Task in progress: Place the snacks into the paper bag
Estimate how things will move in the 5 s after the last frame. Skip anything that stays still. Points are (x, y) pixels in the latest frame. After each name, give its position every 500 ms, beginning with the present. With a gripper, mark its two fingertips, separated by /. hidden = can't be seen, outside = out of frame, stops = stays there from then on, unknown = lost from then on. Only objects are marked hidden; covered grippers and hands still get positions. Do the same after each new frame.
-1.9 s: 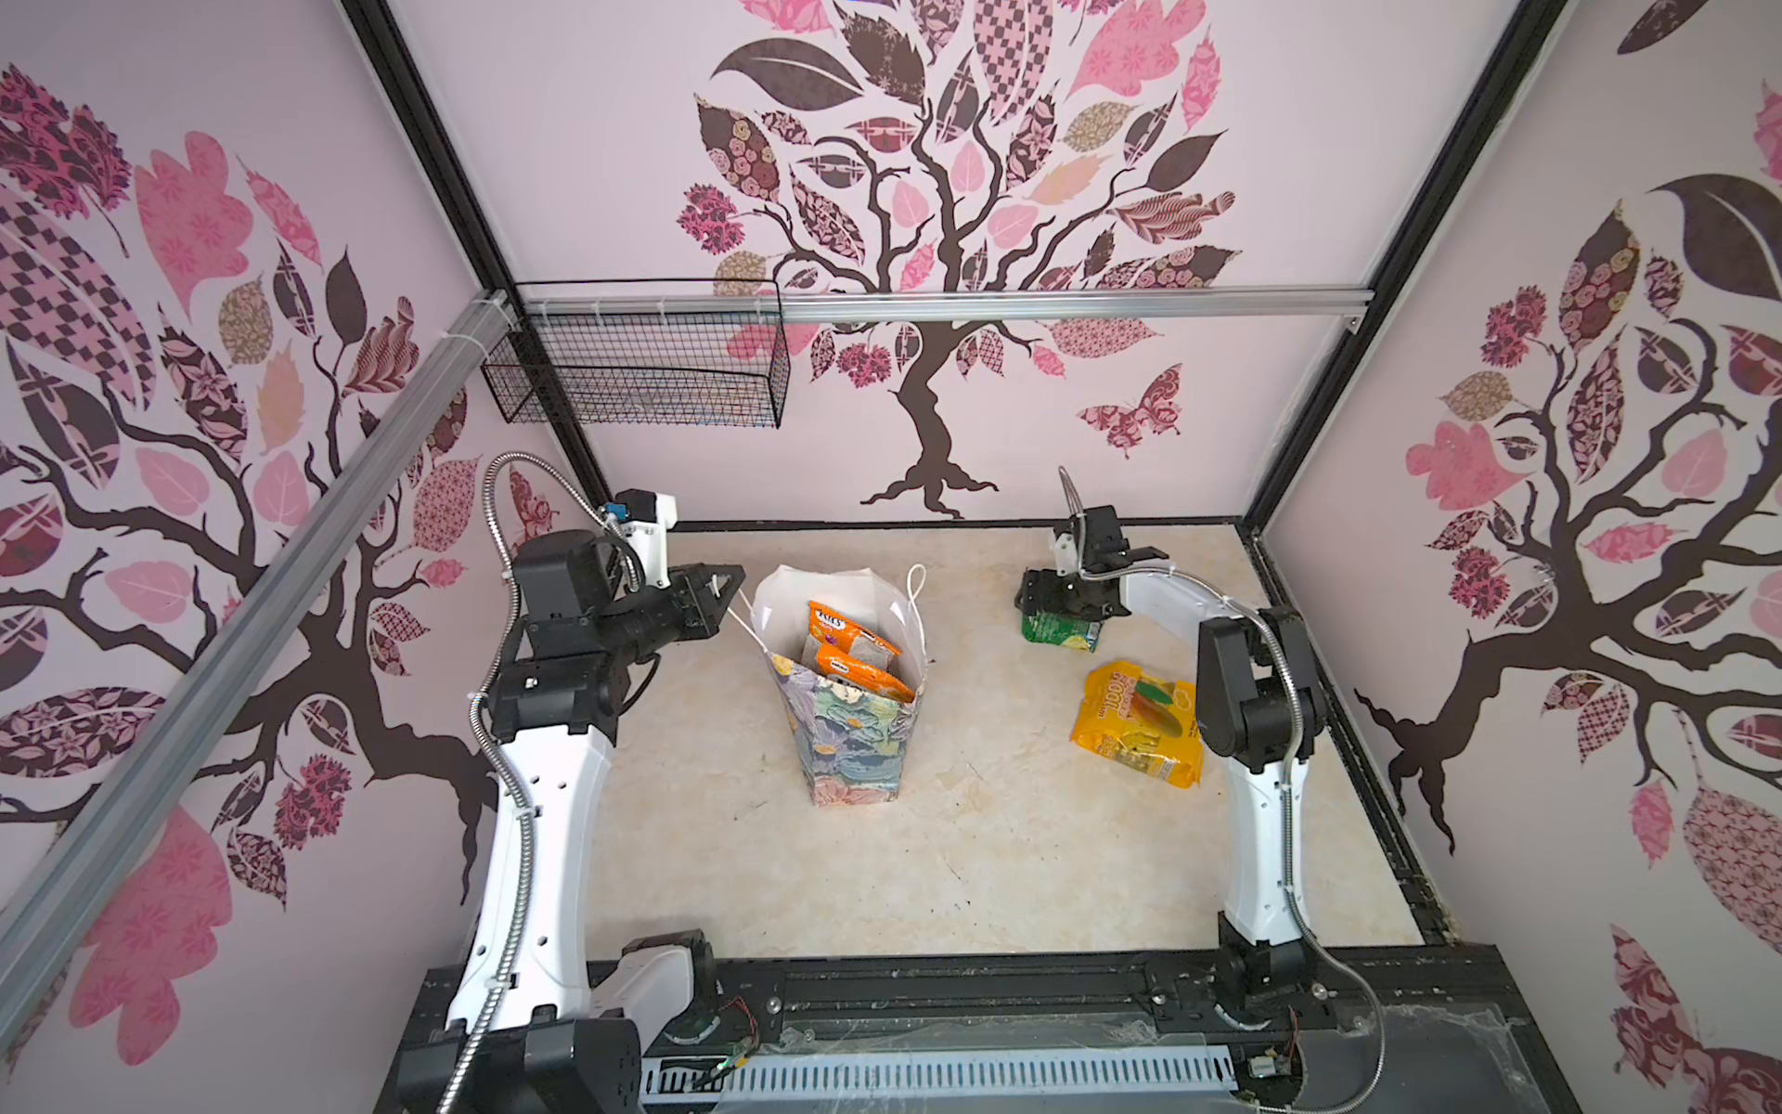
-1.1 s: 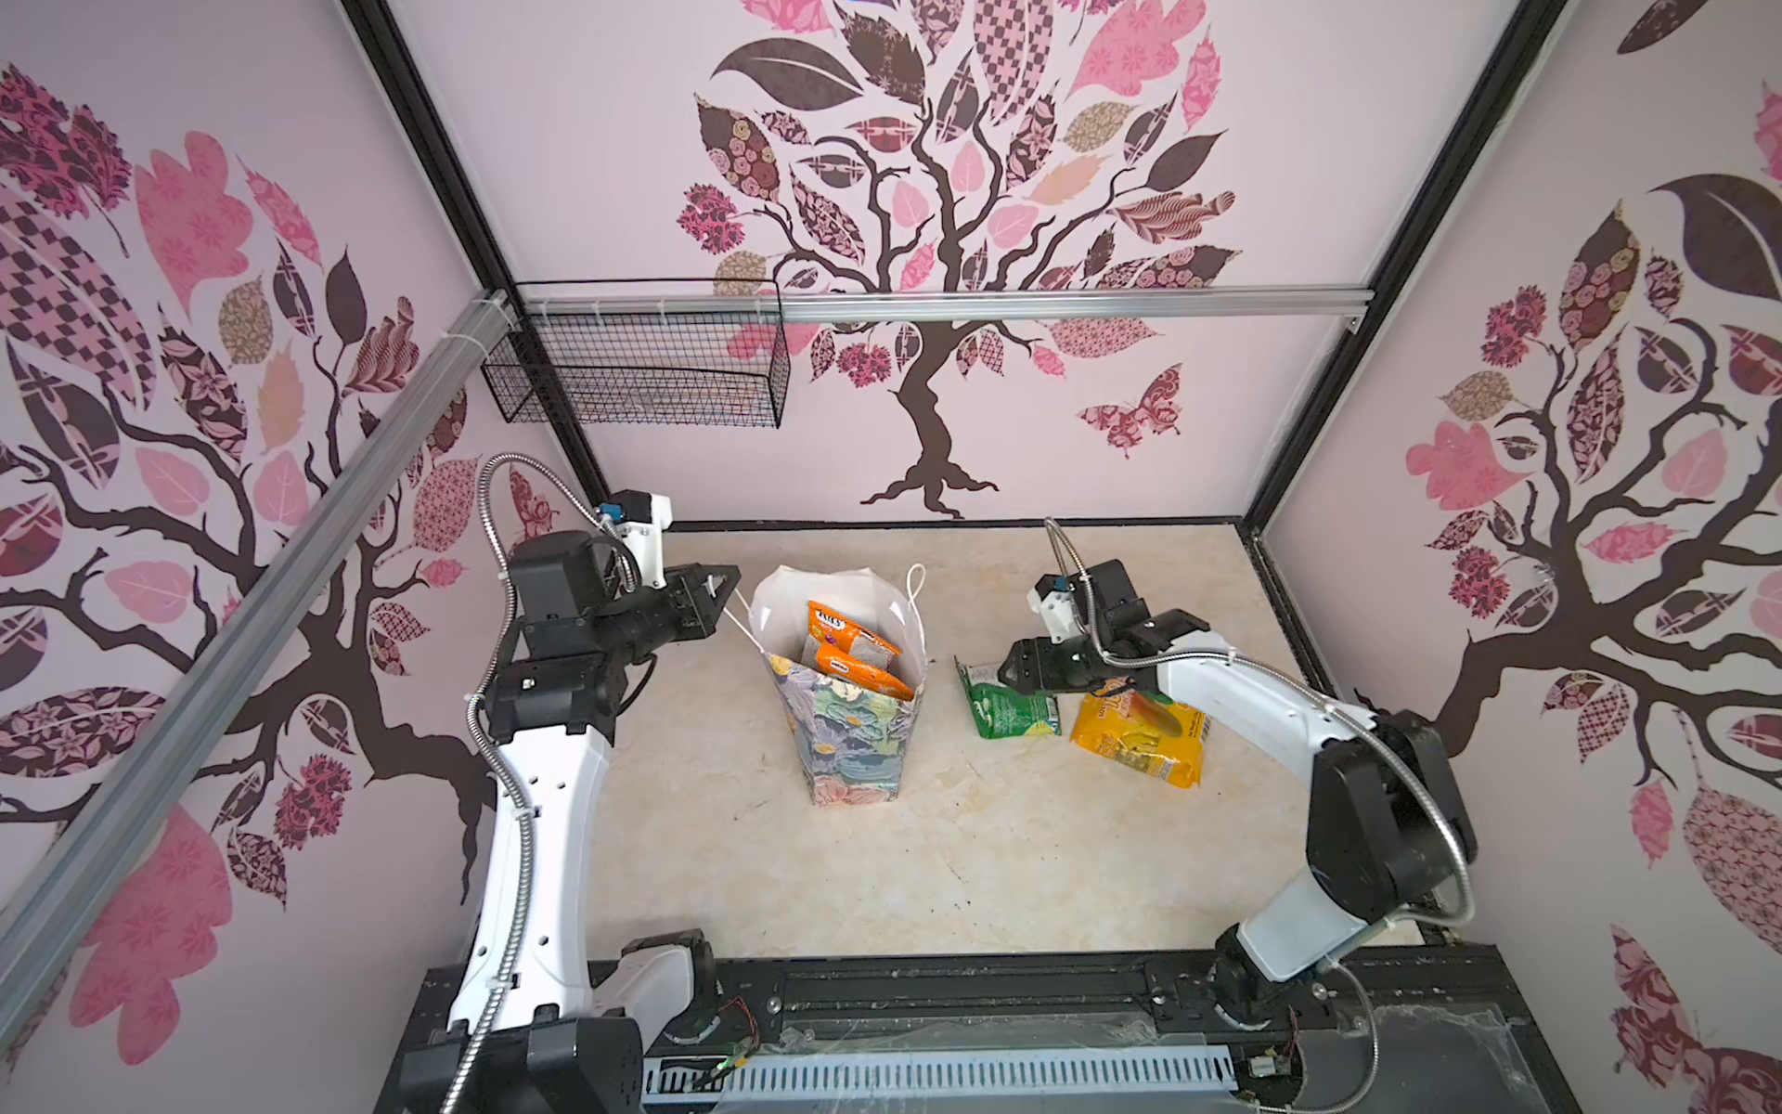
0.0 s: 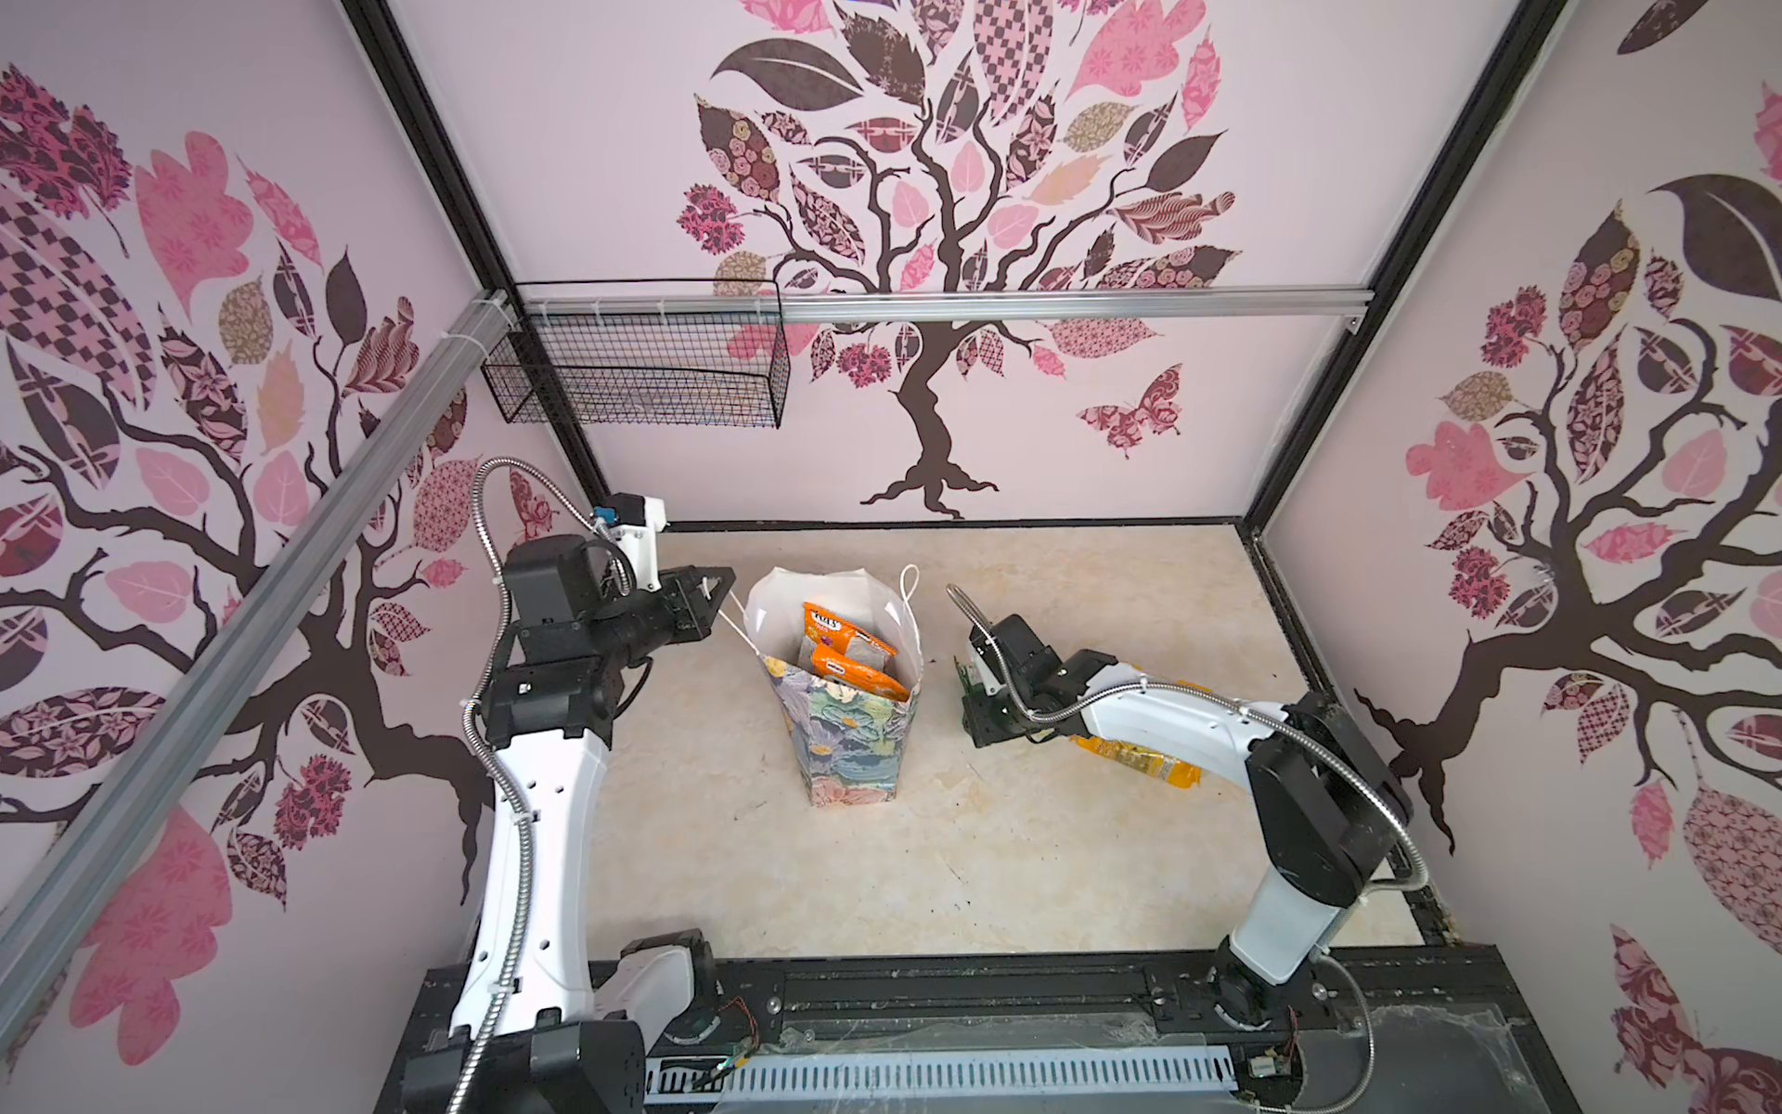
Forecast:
green snack packet: (1005, 702) (1005, 702) (1004, 701) (1000, 693) (988, 669) (983, 657) (977, 641) (969, 596) (917, 578) (875, 576) (838, 585)
right gripper: (966, 710)/(977, 741) (962, 706)/(971, 735) (962, 707)/(970, 734) (969, 706)/(976, 730) (990, 674)/(993, 692) (983, 660)/(988, 671) (977, 646)/(983, 657) (972, 602)/(975, 610) (916, 582)/(921, 592) (870, 578)/(876, 589) (830, 586)/(836, 597)

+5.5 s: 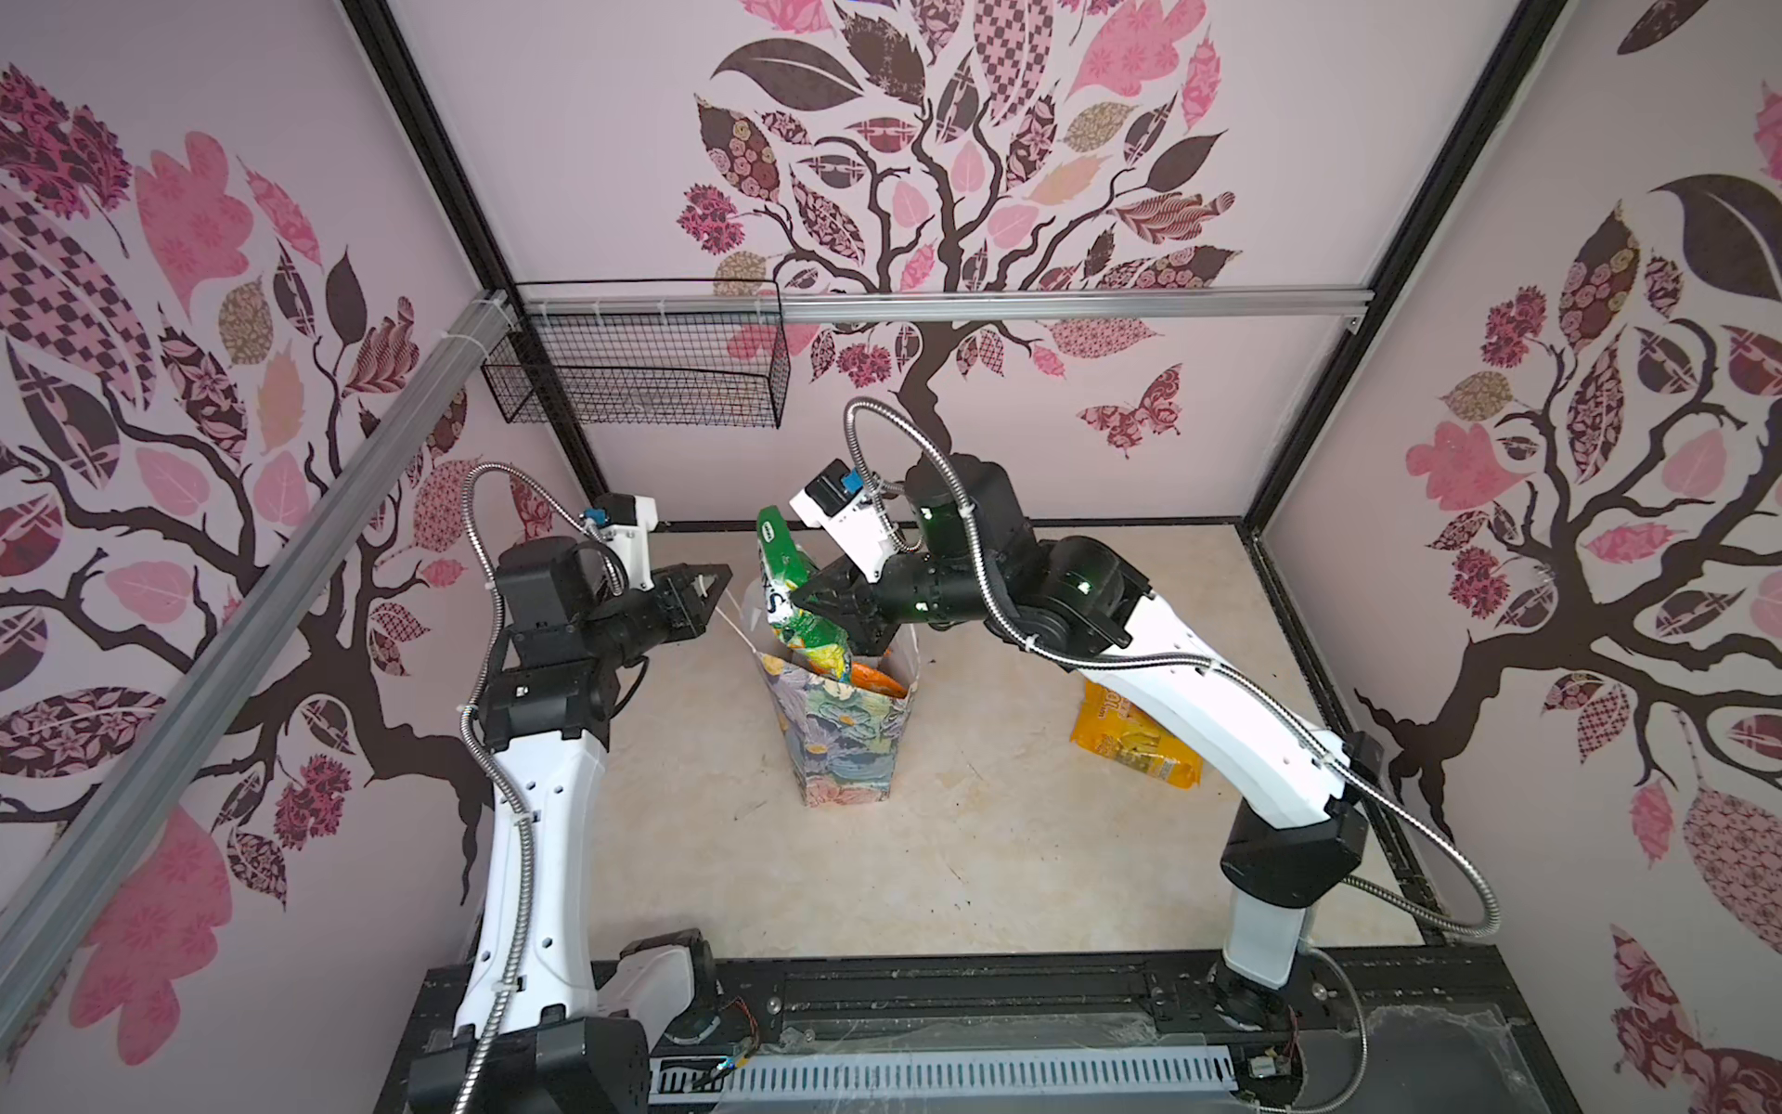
green snack packet: (802, 593) (839, 579) (874, 570) (891, 578) (880, 585) (858, 586) (839, 604) (828, 639) (830, 656) (813, 661) (805, 663)
patterned paper bag: (838, 691) (837, 691) (835, 691) (836, 691) (834, 692) (827, 693) (827, 693) (825, 693) (817, 694) (805, 698) (799, 699)
right gripper: (791, 593)/(796, 604) (828, 585)/(835, 598) (862, 580)/(870, 594) (873, 590)/(882, 604) (863, 603)/(871, 617) (846, 607)/(854, 620) (831, 622)/(840, 636) (813, 631)/(835, 657) (819, 619)/(855, 659) (853, 630)/(872, 656) (857, 629)/(870, 648)

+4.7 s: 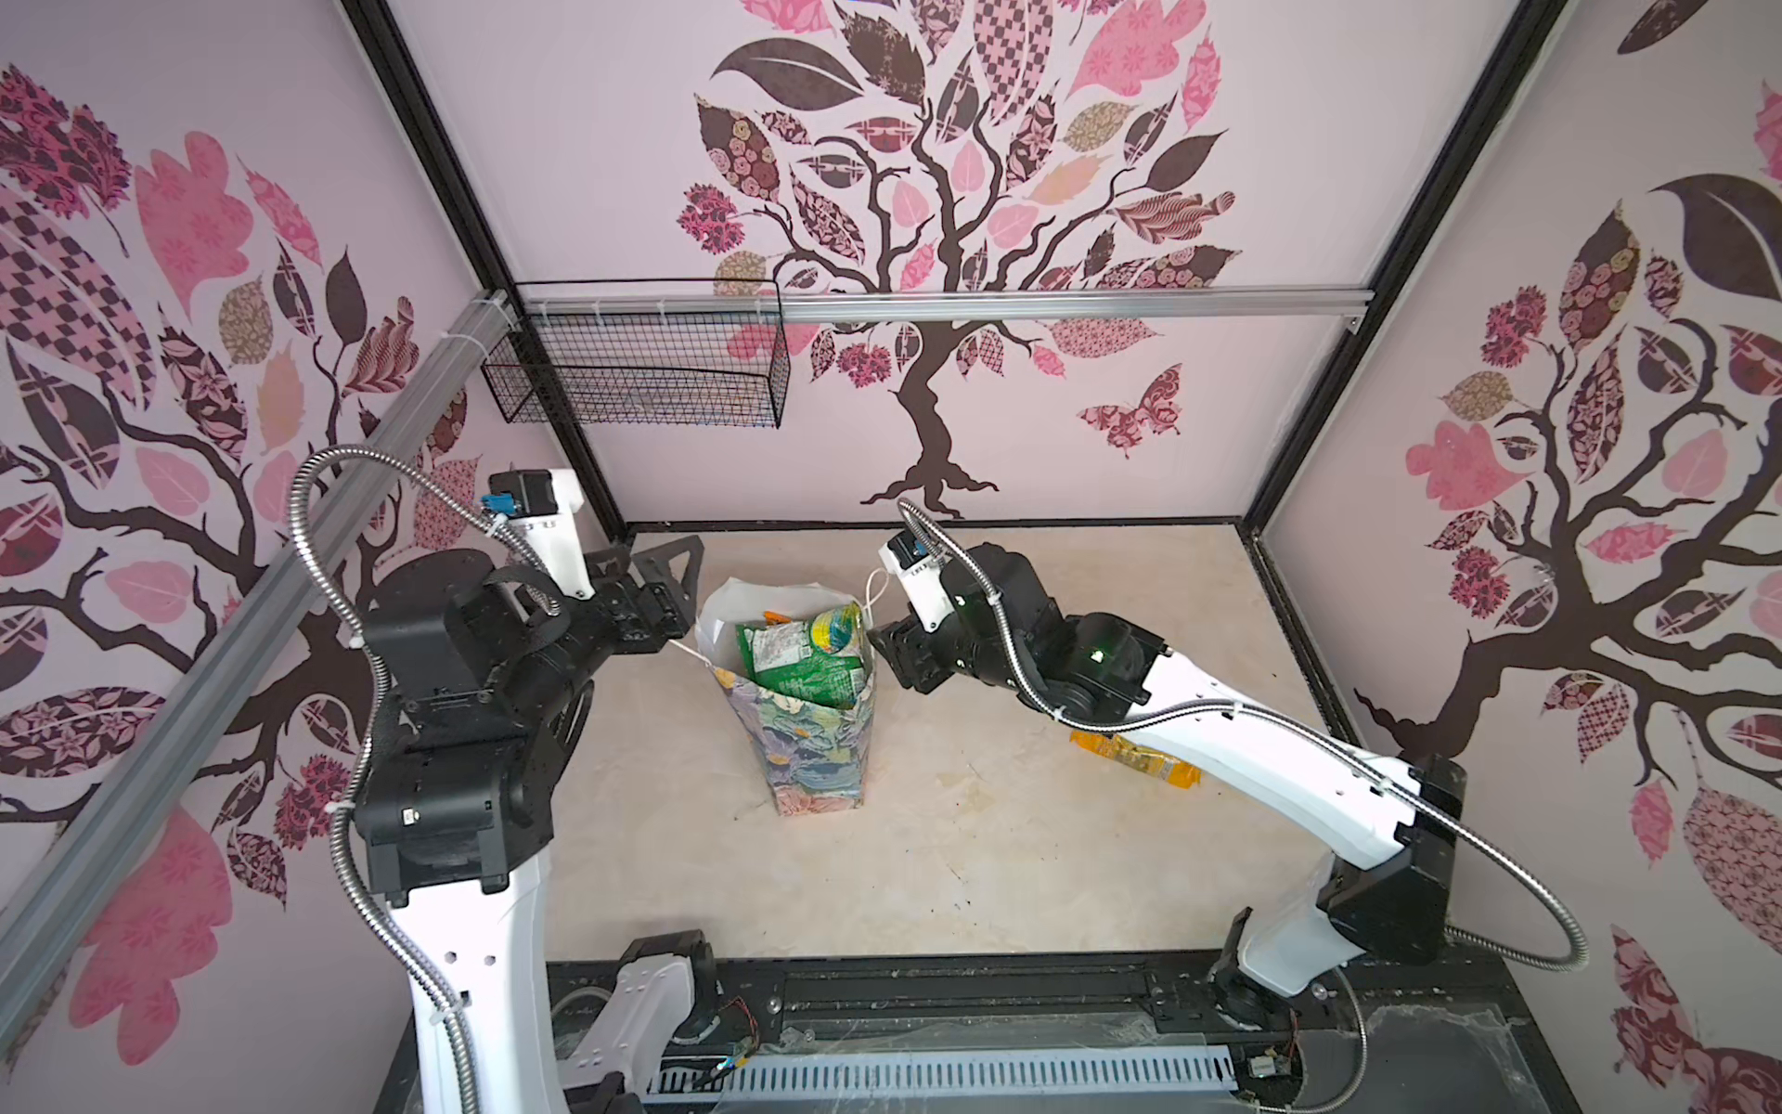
left gripper: (699, 540)/(693, 615) (752, 565)/(735, 618) (828, 612)/(821, 640) (848, 613)/(842, 643) (854, 615)/(849, 646) (848, 589)/(842, 617) (844, 541)/(839, 575) (782, 546)/(777, 585) (731, 570)/(723, 607) (708, 576)/(702, 597) (704, 575)/(699, 594)
right gripper: (869, 635)/(880, 654) (849, 621)/(863, 641) (857, 601)/(868, 618) (872, 606)/(883, 620) (877, 610)/(885, 621) (877, 610)/(885, 621) (875, 612)/(883, 623) (937, 611)/(956, 647) (1061, 664)/(1074, 716) (1071, 694)/(1075, 742) (1062, 720)/(1067, 759)

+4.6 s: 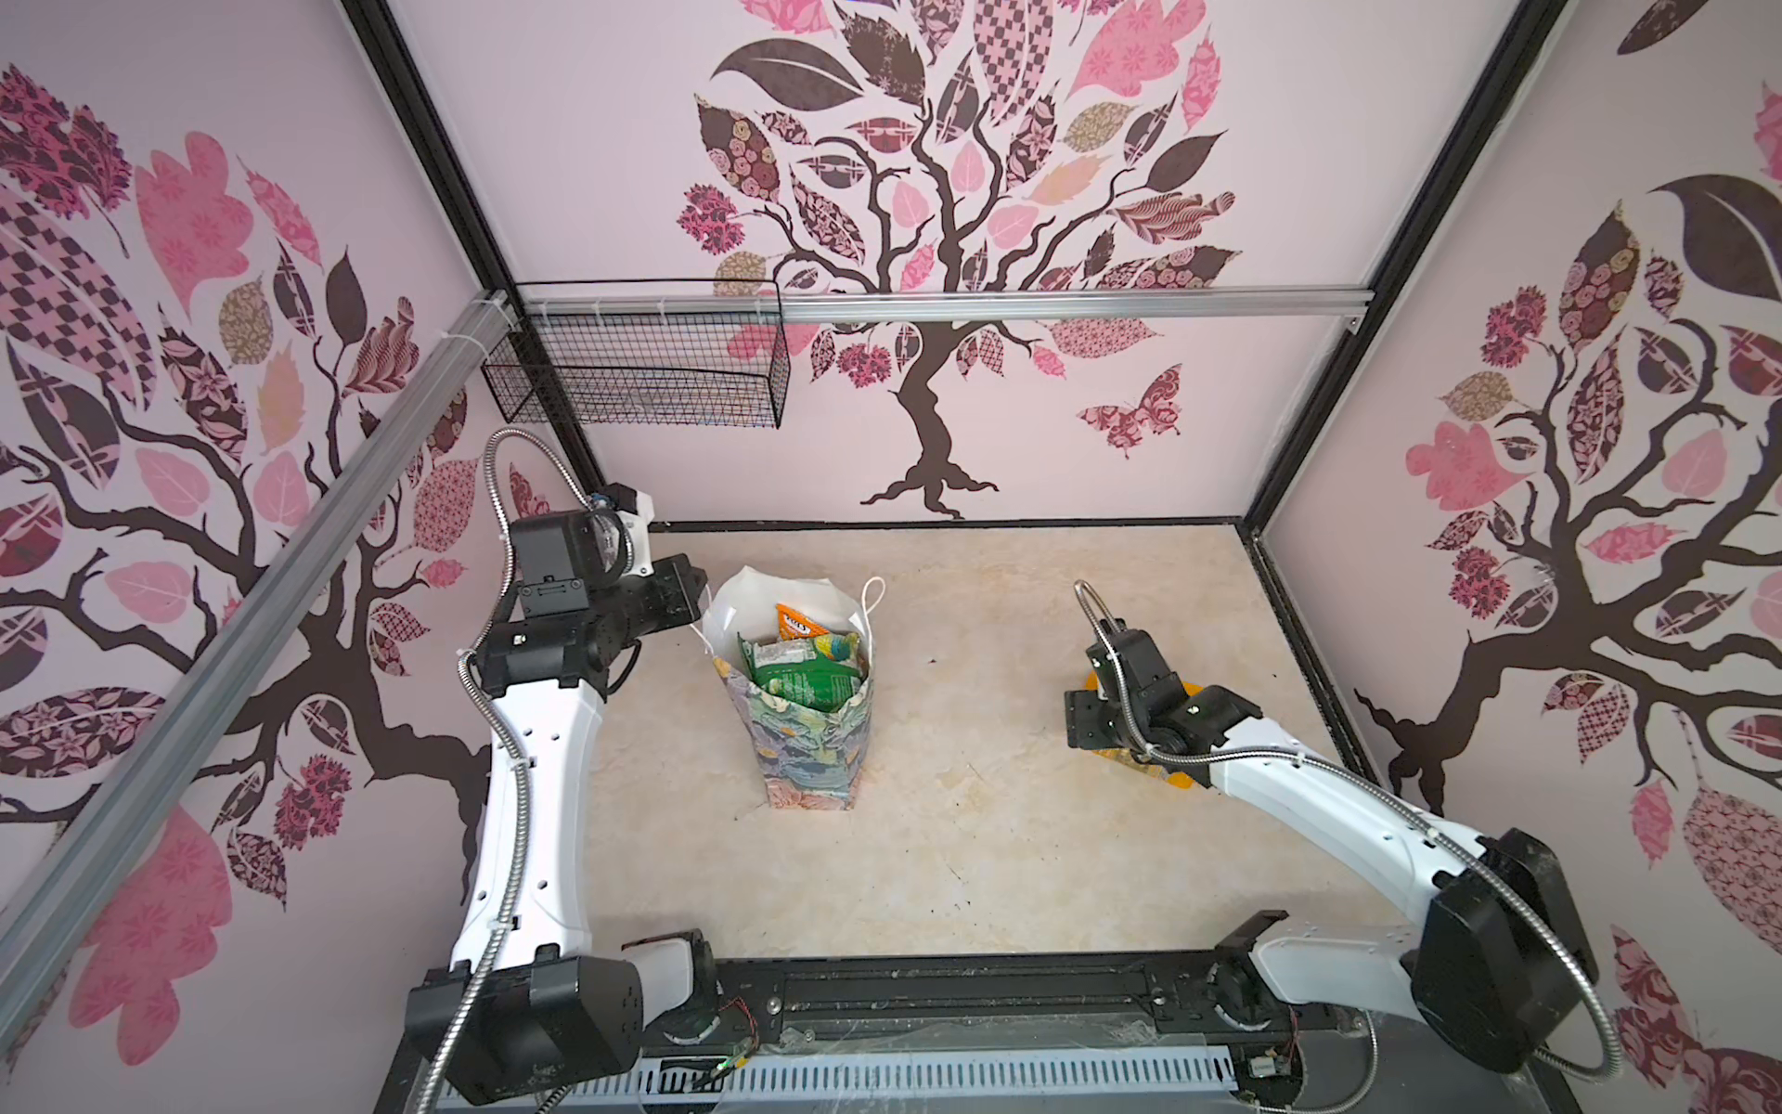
yellow snack pouch: (1142, 724) (1146, 722) (1149, 718) (1150, 714) (1150, 713) (1143, 716) (1128, 713) (1055, 709) (1034, 707) stops
right gripper: (1069, 696)/(1072, 744) (1061, 724)/(1066, 761) (1060, 725)/(1067, 757) (1068, 719)/(1074, 746) (1064, 698)/(1071, 729) (1120, 687)/(1130, 715) (1144, 680)/(1155, 699) (1067, 662)/(1079, 681) (1025, 731)/(1047, 758) (1009, 761)/(1033, 792) (1004, 741)/(1026, 772)

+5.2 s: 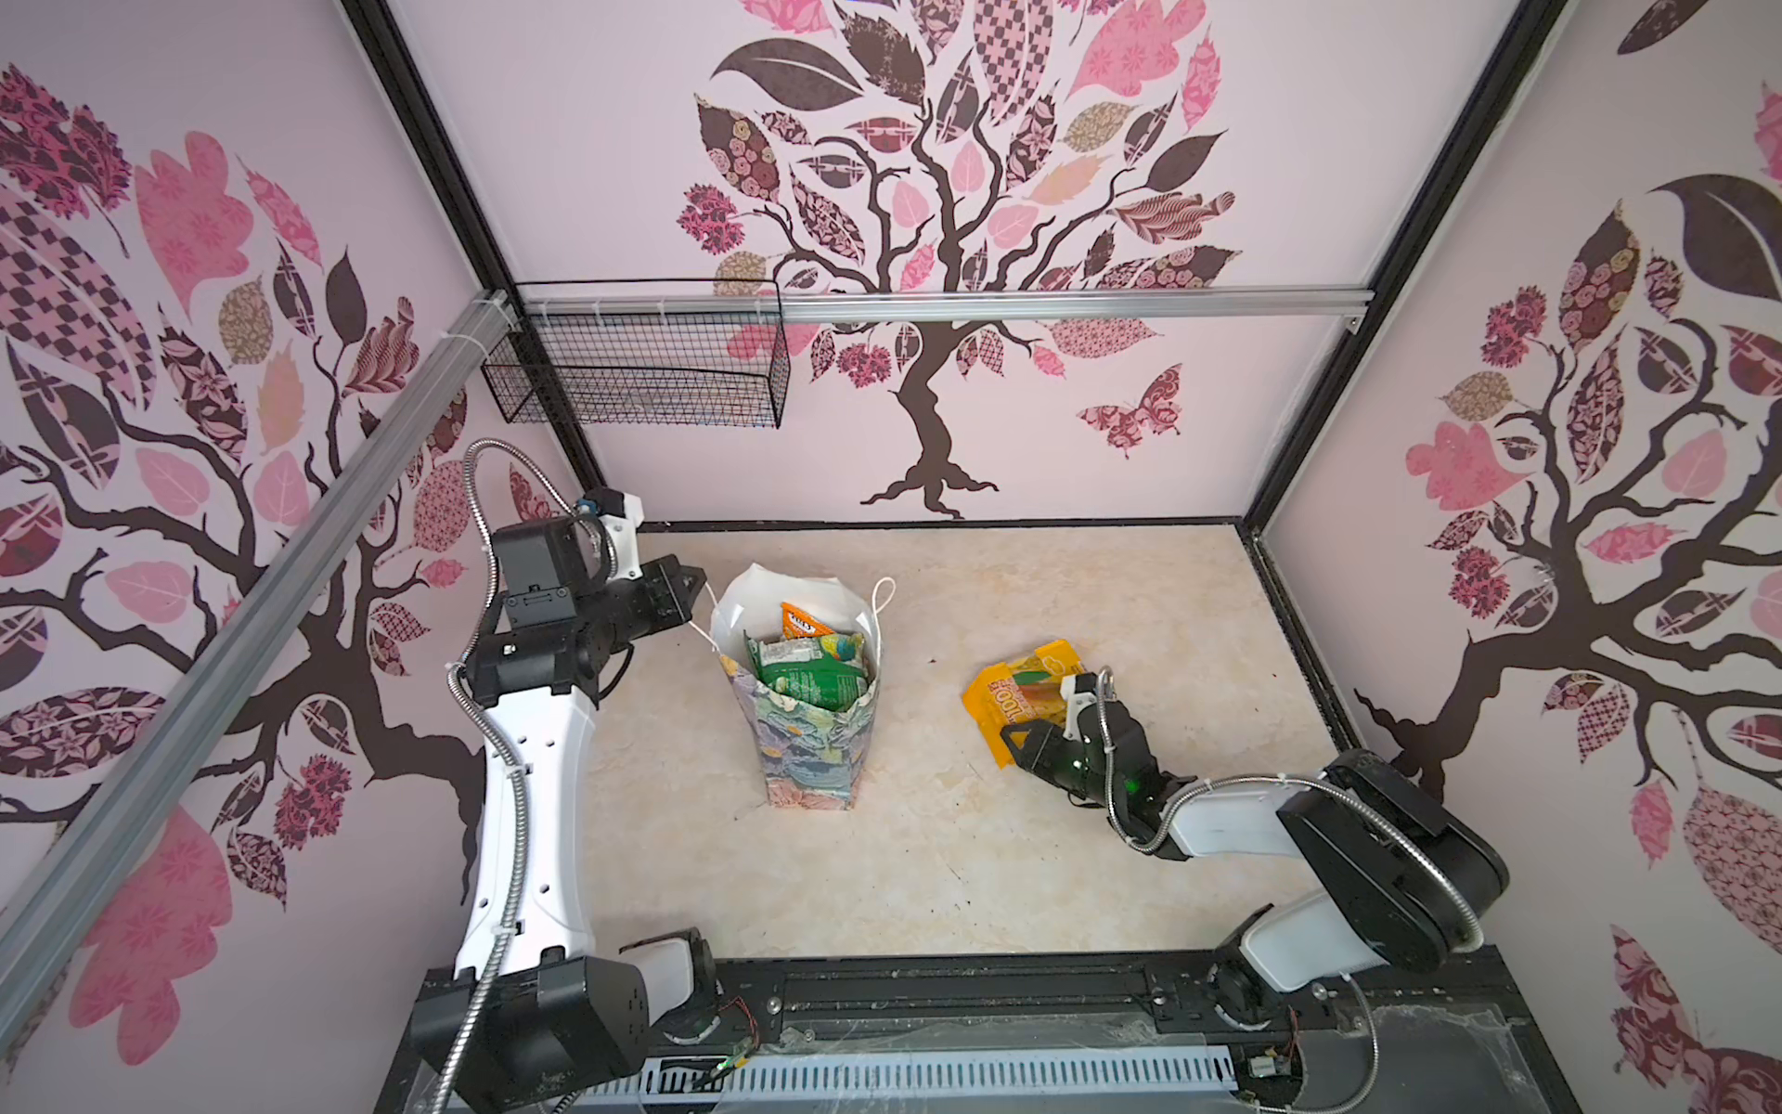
yellow snack pouch: (1030, 705) (1035, 701) (1042, 699) (1041, 679) (1027, 628) (991, 594) (947, 565) (897, 554) (788, 593) (743, 568) (725, 599)
right gripper: (1002, 732)/(1025, 763) (1013, 729)/(1028, 760) (1024, 712)/(1032, 738) (1026, 666)/(1034, 686) (1023, 617)/(1029, 632) (991, 580)/(996, 594) (949, 551)/(955, 565) (897, 540)/(905, 554) (791, 574)/(799, 588) (746, 546)/(754, 560) (720, 575)/(728, 589)

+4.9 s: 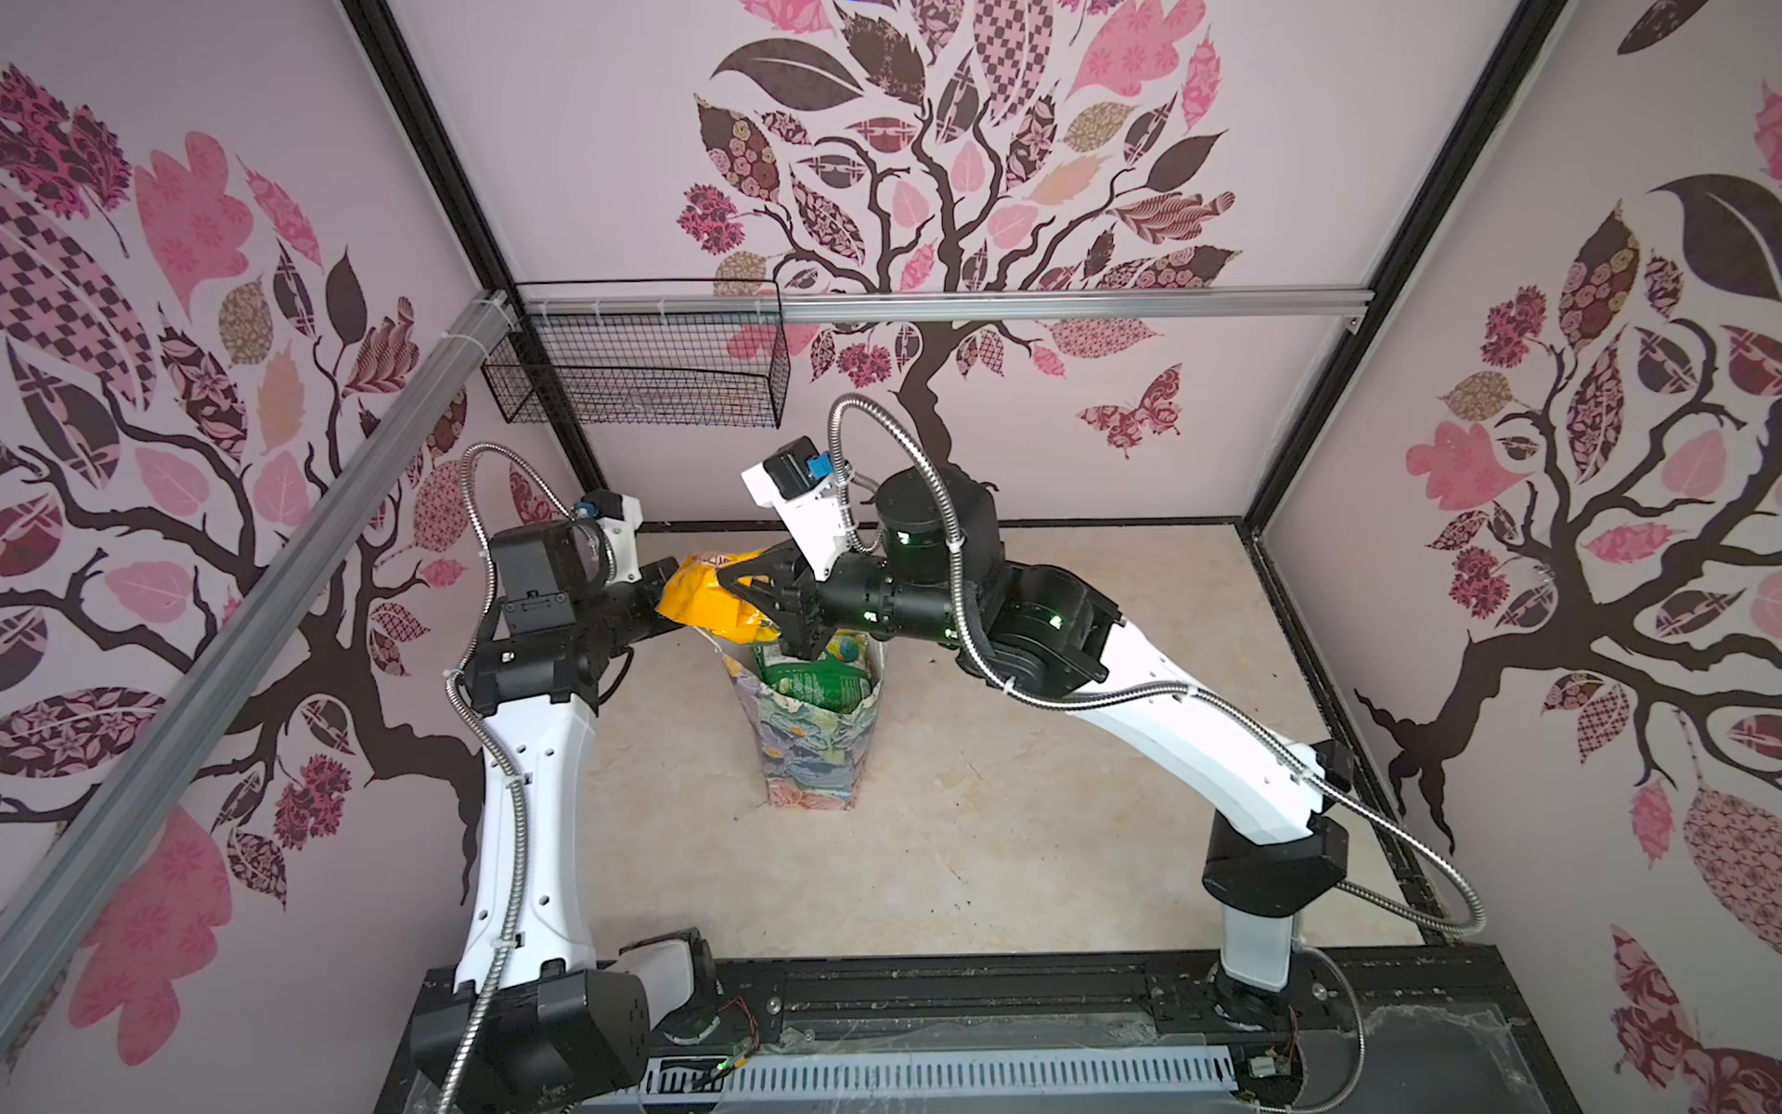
yellow snack pouch: (721, 596) (738, 610) (760, 625) (769, 622) (770, 623) (770, 628) (776, 641) (781, 652) stops
left gripper: (704, 574)/(696, 593) (696, 576)/(691, 596) (700, 576)/(693, 596) (702, 576)/(693, 596) (702, 576)/(693, 596) (702, 576)/(693, 596) (702, 576)/(693, 596) (698, 548)/(690, 586) (730, 545)/(722, 585) (788, 571)/(779, 594) (808, 599)/(800, 617)
right gripper: (716, 571)/(724, 585) (738, 590)/(746, 604) (753, 599)/(762, 620) (759, 605)/(768, 629) (757, 615)/(765, 641) (753, 623)/(763, 653) (738, 619)/(765, 666) (828, 582)/(868, 649) (877, 586)/(910, 641) (849, 629)/(866, 650) (847, 630)/(861, 645)

